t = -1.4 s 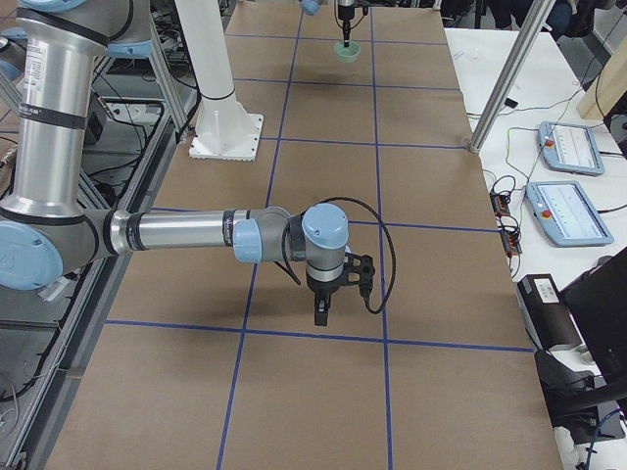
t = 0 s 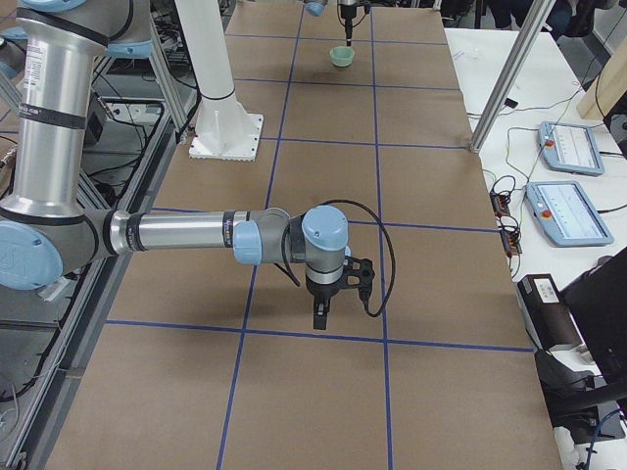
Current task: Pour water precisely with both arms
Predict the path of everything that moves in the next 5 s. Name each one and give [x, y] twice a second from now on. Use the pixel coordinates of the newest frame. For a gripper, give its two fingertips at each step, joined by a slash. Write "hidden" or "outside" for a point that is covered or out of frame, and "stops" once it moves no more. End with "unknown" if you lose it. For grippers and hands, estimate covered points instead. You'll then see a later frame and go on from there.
robot's left gripper: [347, 41]/[347, 48] [358, 25]/[357, 33] outside/[369, 4] outside outside stops
robot's right gripper: [324, 292]/[321, 324] [326, 291]/[323, 324] [328, 284]/[326, 317] [329, 276]/[327, 310] [321, 282]/[319, 317] [320, 290]/[316, 325] [328, 286]/[323, 320] [329, 284]/[324, 319] [330, 279]/[326, 313] stops

